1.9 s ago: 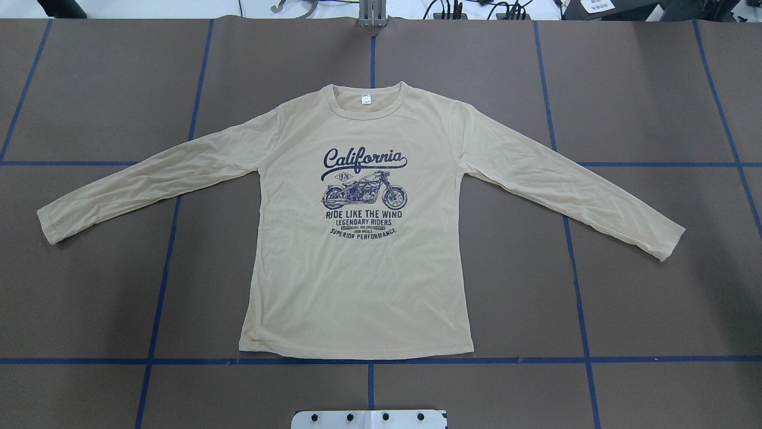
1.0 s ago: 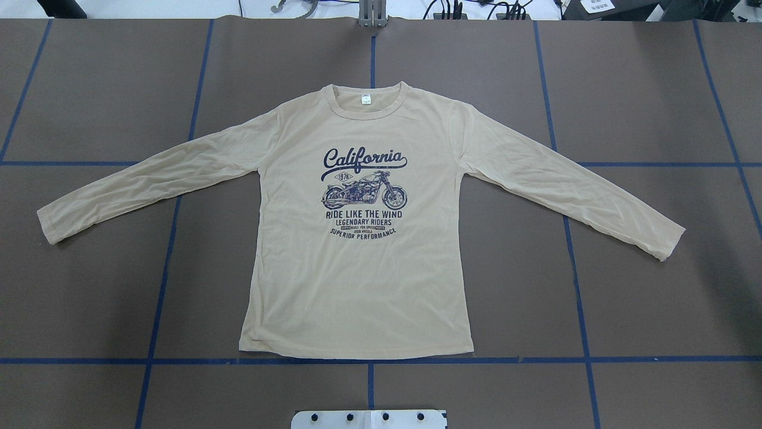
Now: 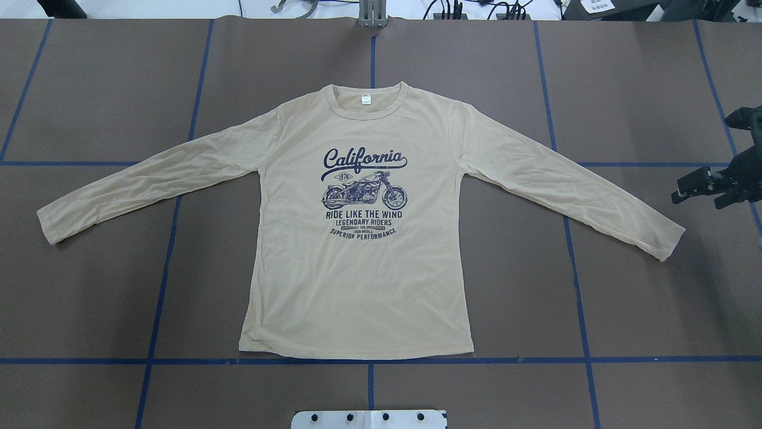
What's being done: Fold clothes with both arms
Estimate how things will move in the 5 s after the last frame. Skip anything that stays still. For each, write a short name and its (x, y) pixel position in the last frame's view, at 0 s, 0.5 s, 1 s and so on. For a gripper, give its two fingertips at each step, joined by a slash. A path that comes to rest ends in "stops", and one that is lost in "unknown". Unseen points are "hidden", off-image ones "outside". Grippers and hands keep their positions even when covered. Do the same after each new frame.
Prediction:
cream long-sleeve shirt: (360, 218) (360, 218) (360, 218) (356, 217) (353, 217) (349, 216) (341, 216) (333, 218) stops
robot's right gripper: (675, 200)/(715, 205) (665, 215)/(701, 223) (671, 227)/(694, 232) (673, 231)/(687, 234) (664, 220)/(664, 220) (557, 146)/(557, 147) (429, 78)/(429, 79) (320, 67)/(320, 67) (275, 103)/(275, 103) (246, 121)/(254, 124) (200, 81)/(244, 104)

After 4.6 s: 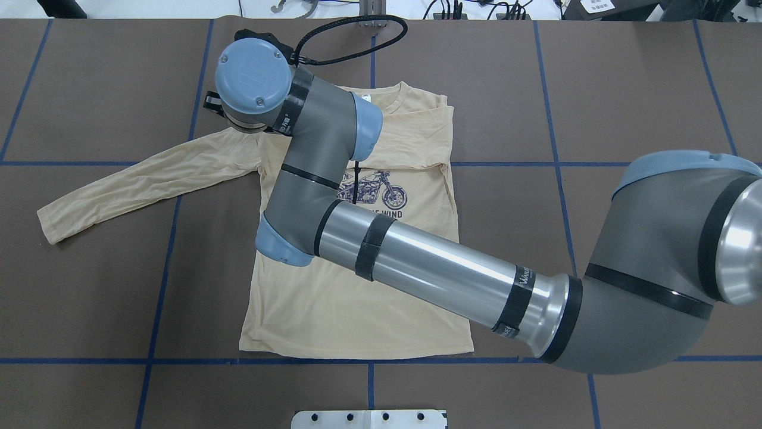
robot's left gripper: outside outside (11, 175)/(43, 185) (15, 190)/(35, 195) (25, 196)/(39, 199) (34, 203)/(47, 206) (36, 207)/(49, 211) (38, 212)/(50, 216) (40, 214)/(48, 216) (56, 210)/(56, 210) (136, 161)/(136, 161)
robot's right gripper: (240, 119)/(251, 123) (198, 74)/(246, 101) (294, 88)/(339, 113) (422, 107)/(463, 129) (489, 103)/(530, 125) (497, 105)/(538, 127) (496, 106)/(538, 128) (496, 106)/(537, 128) (497, 106)/(538, 128) (503, 108)/(544, 130) (540, 125)/(581, 145)

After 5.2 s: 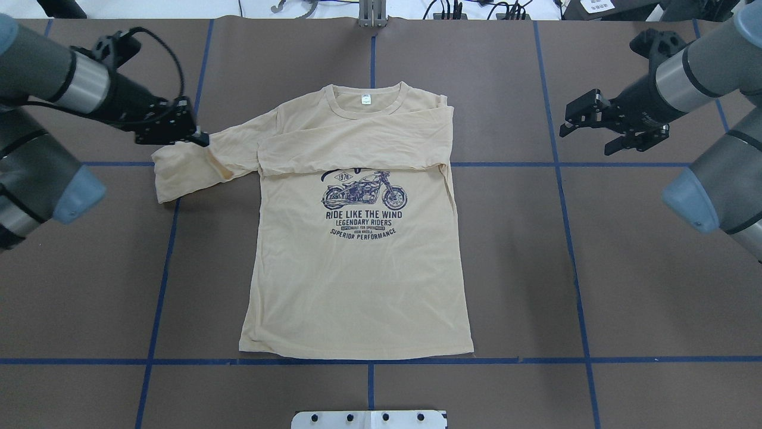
robot's left gripper: (212, 142)/(213, 142) (364, 114)/(364, 114) (433, 130)/(433, 130) (447, 158)/(448, 158) (455, 165)/(462, 161) (423, 176)/(456, 157) (336, 187)/(370, 178) (284, 181)/(318, 175) stops
robot's right gripper: (562, 133)/(603, 150) (581, 141)/(622, 155) (583, 141)/(624, 155) (583, 141)/(624, 155) (581, 141)/(622, 155) (547, 144)/(588, 160) (475, 204)/(515, 229) (438, 283)/(475, 310) (436, 318)/(470, 343) (450, 324)/(482, 347) (451, 330)/(482, 352)

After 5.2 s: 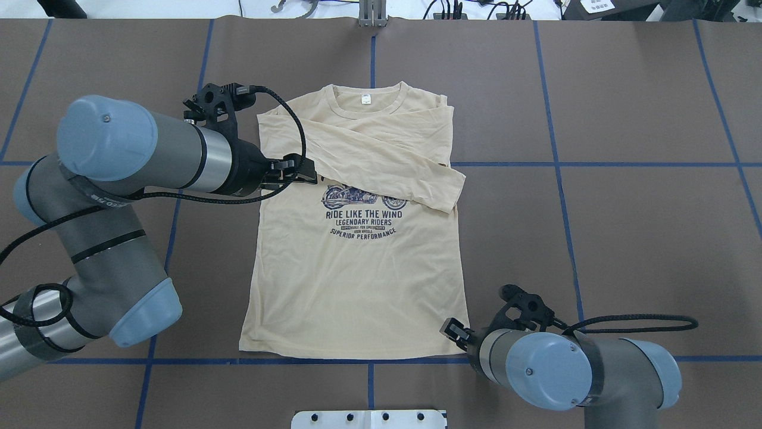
robot's left gripper: (280, 184)/(315, 178) (280, 184)/(315, 178) (280, 184)/(315, 178) (280, 185)/(315, 178) (273, 190)/(306, 181) (230, 243)/(262, 230) (236, 318)/(266, 303) (239, 351)/(266, 338) (237, 350)/(260, 339) (241, 349)/(253, 343) (238, 352)/(254, 345)
robot's right gripper: (451, 333)/(482, 355) (453, 338)/(483, 359) (455, 342)/(480, 358) (465, 350)/(467, 352) (466, 354)/(466, 354) (474, 361)/(474, 361) stops

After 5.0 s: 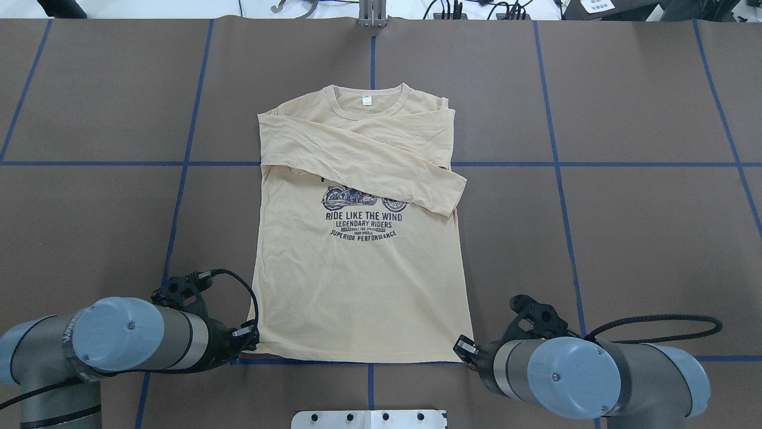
cream long-sleeve shirt: (360, 230) (360, 230) (360, 230) (360, 230) (360, 233) (362, 247) (363, 246) (362, 214) (361, 188) (359, 180) (358, 177)
robot's left gripper: (238, 352)/(255, 344) (238, 356)/(252, 349) (241, 357)/(253, 352) (245, 351)/(246, 351) (245, 352)/(246, 352) (248, 390)/(248, 389) (247, 372)/(247, 372) (256, 268)/(257, 268) (237, 178)/(237, 178) (244, 133)/(244, 133) (247, 128)/(248, 128)
robot's right gripper: (471, 362)/(471, 363) (472, 362)/(472, 363) (473, 362)/(473, 363) (474, 362)/(474, 362) (473, 360)/(473, 360) (492, 367)/(492, 367) (493, 353)/(494, 353) (483, 238)/(483, 238) (481, 154)/(481, 155) (467, 120)/(467, 120) (460, 131)/(460, 131)

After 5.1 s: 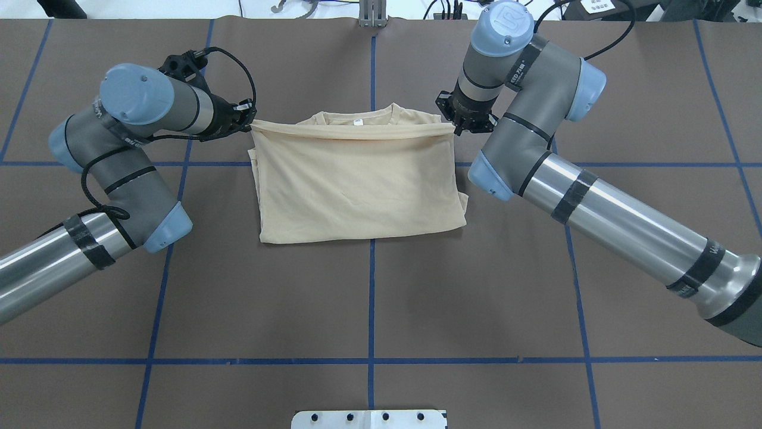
robot's left gripper: (248, 128)/(248, 127) (249, 123)/(249, 123) (248, 122)/(249, 121) (234, 98)/(242, 93) (231, 91)/(240, 87) (229, 93)/(238, 88) stops
robot's right gripper: (458, 131)/(458, 131) (451, 126)/(452, 127) (436, 115)/(451, 123) (427, 97)/(450, 111) (434, 149)/(455, 169) (435, 187)/(456, 208) (441, 206)/(462, 227) (455, 213)/(477, 233) (450, 219)/(472, 239) (449, 222)/(470, 241) (452, 225)/(468, 239)

